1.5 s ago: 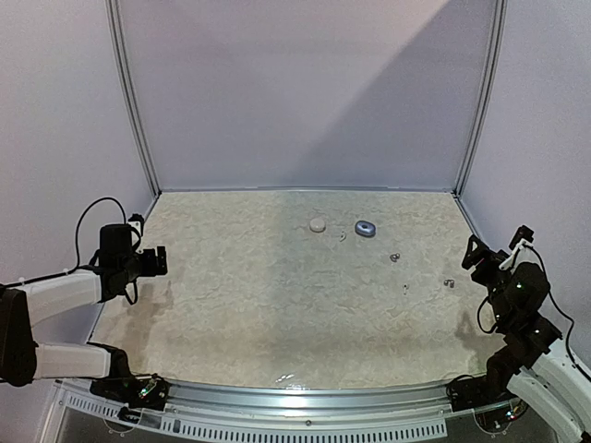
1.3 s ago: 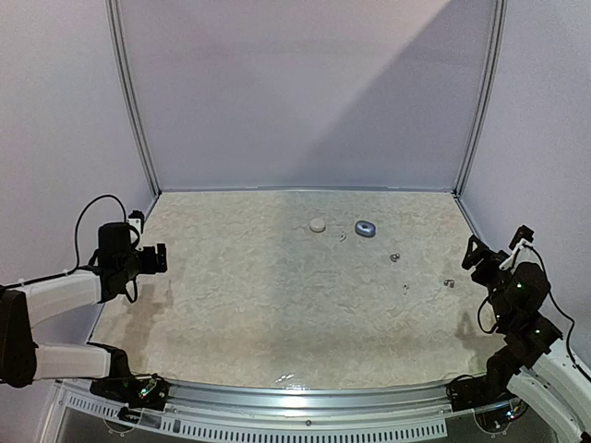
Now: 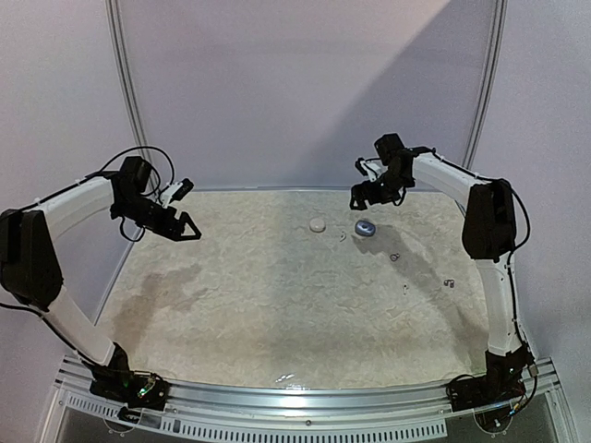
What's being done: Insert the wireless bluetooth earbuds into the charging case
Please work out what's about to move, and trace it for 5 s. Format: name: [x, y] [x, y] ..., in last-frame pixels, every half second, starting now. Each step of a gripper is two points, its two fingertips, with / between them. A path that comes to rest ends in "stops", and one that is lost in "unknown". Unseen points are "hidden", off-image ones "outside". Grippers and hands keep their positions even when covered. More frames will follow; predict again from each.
blue-purple charging case: [365, 228] [365, 228] [365, 228] [361, 230] [356, 234] [352, 237] stops
robot's left gripper: [184, 231]/[200, 236] [185, 228]/[201, 232] [185, 224]/[201, 228] [185, 223]/[201, 228] [186, 223]/[202, 228] [187, 223]/[202, 228] [189, 218]/[204, 223] [190, 218]/[205, 223] stops
robot's right gripper: [352, 206]/[376, 200] [351, 217]/[372, 215] [351, 216]/[377, 226] [353, 206]/[373, 228] [353, 195]/[368, 221] [346, 212]/[362, 238] [346, 226]/[371, 245] [386, 170]/[420, 164] [373, 171]/[406, 172] [340, 221]/[359, 232] [345, 235]/[360, 249]

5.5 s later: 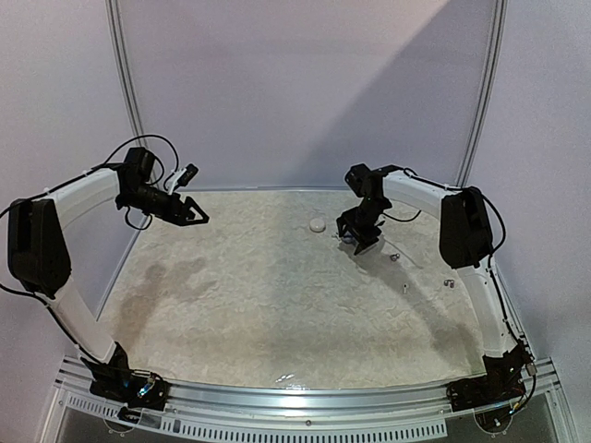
blue-purple charging case: [350, 236] [350, 234] [350, 233] [351, 234] [356, 238] [361, 241] [366, 244] [367, 244] [366, 244] stops
robot's right gripper: [343, 236]/[357, 253] [338, 227]/[351, 251] [339, 221]/[345, 246] [346, 223]/[348, 242] [349, 226]/[351, 241] [356, 236]/[359, 251] [357, 227]/[366, 244] [362, 233]/[379, 254] [361, 233]/[375, 253] [364, 236]/[372, 248] [362, 234]/[372, 249]

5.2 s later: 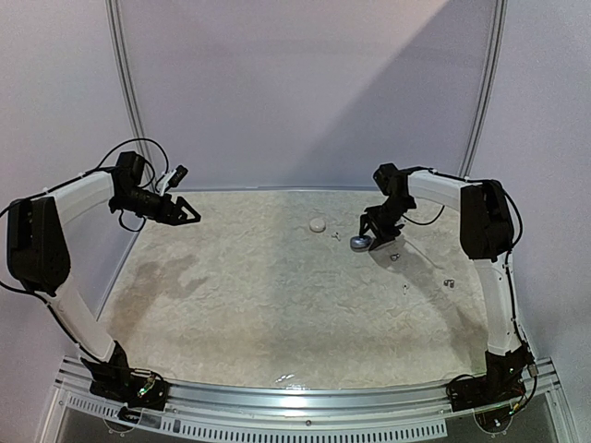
blue-purple charging case: [361, 243] [365, 261] [357, 272] [352, 277] [343, 273] [327, 261] [305, 170] [282, 88] [277, 89] [273, 97] [270, 150]
robot's left gripper: [186, 217]/[199, 218] [187, 217]/[199, 218] [186, 218]/[199, 220] [187, 218]/[200, 220] [199, 226]/[210, 234] [210, 223]/[221, 238] [226, 184]/[233, 195] [262, 113]/[253, 125] [276, 102]/[268, 109] [278, 102]/[275, 104] [271, 149]/[272, 157]
robot's right gripper: [361, 235]/[371, 249] [360, 254]/[371, 265] [351, 268]/[364, 278] [349, 272]/[363, 280] [336, 273]/[349, 276] [324, 253]/[333, 254] [308, 167]/[316, 170] [288, 81]/[295, 85] [281, 83]/[288, 86] [276, 85]/[283, 88] [279, 136]/[308, 128]

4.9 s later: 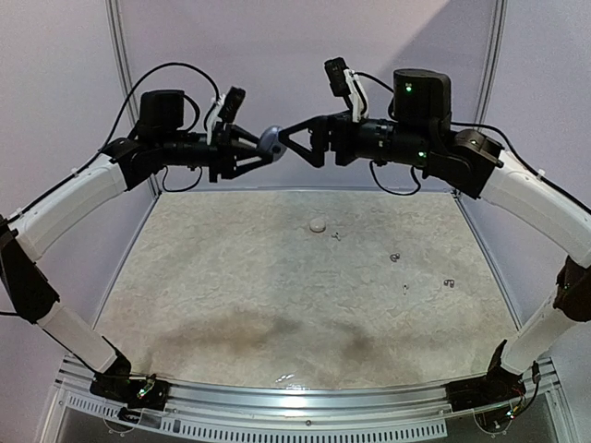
blue-purple charging case: [272, 144] [258, 193] [255, 203] [254, 203] [253, 195] [252, 176] [251, 156] [252, 147] [256, 153] [259, 162] [260, 173]
robot's left gripper: [271, 149]/[272, 157] [252, 201]/[248, 214] [253, 203]/[249, 216] [253, 202]/[250, 215] [235, 188]/[238, 213] [245, 153]/[243, 174] [250, 149]/[247, 166] [249, 154]/[247, 161] [253, 158]/[251, 166] [255, 169]/[254, 180] [255, 180]/[254, 191]
robot's right gripper: [279, 136]/[308, 128] [274, 183]/[288, 158] [257, 204]/[265, 182] [257, 205]/[259, 197] [255, 191]/[258, 183] [256, 149]/[260, 142] [256, 146]/[260, 139] [256, 147]/[259, 139] [253, 168]/[266, 145] [251, 166]/[267, 143] [253, 161]/[270, 141]

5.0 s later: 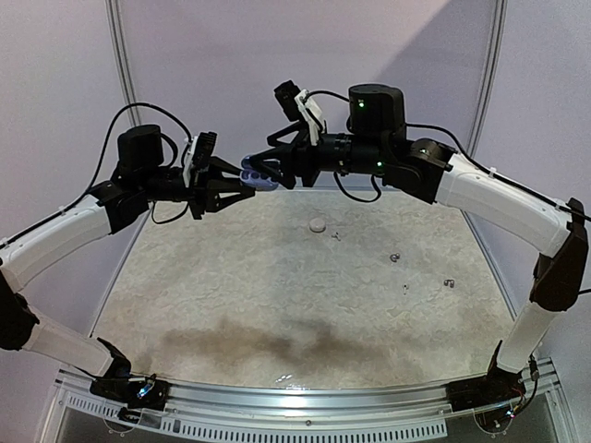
blue-purple charging case: [260, 174] [258, 178] [255, 179] [254, 180] [253, 180] [253, 180] [253, 180] [253, 179] [252, 177] [260, 171] [266, 162]
dark purple earbud: [449, 282] [449, 282] [449, 282] [449, 282] [449, 282] [449, 282] [449, 280] [449, 271] [449, 263] [387, 176] [310, 122]
robot's left gripper: [255, 180]/[254, 191] [254, 189]/[253, 197] [251, 189]/[250, 197] [250, 190]/[250, 198] [248, 190]/[248, 198] [248, 190]/[248, 198] [247, 190]/[247, 199] [247, 190]/[247, 199] [247, 189]/[247, 197] [252, 179]/[255, 187] [261, 171]/[265, 179]
robot's right gripper: [253, 161]/[270, 141] [247, 153]/[266, 133] [367, 136]/[400, 143] [447, 237]/[463, 238] [452, 257]/[462, 259] [449, 278]/[457, 279] [449, 279]/[455, 280] [452, 287]/[457, 288] [453, 281]/[456, 281] [392, 170]/[396, 170] [290, 114]/[295, 112]

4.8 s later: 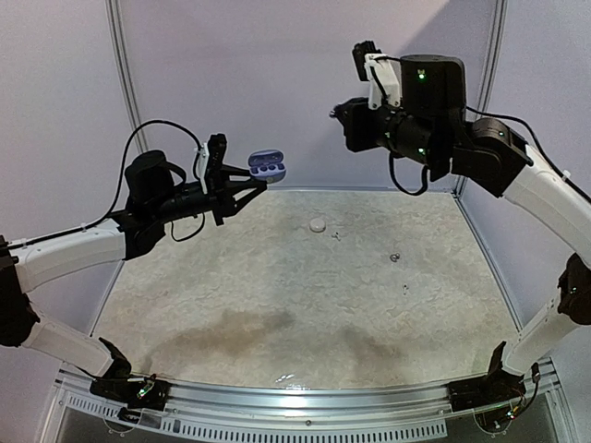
blue-purple charging case: [267, 167] [264, 157] [262, 151] [261, 149] stops
dark purple earbud: [334, 113] [281, 133] [267, 140] [266, 143] [265, 145] stops
robot's left gripper: [262, 177]/[265, 184] [260, 166]/[264, 174] [259, 163]/[263, 170] [258, 160]/[262, 168] stops
robot's right gripper: [338, 112]/[342, 111] [270, 134]/[274, 131] [273, 131]/[277, 129] [269, 142]/[273, 139] [272, 140]/[276, 138] [271, 141]/[275, 138] [271, 142]/[279, 137] [273, 146]/[280, 140] [269, 148]/[276, 142] [272, 146]/[279, 140] [273, 142]/[279, 137]

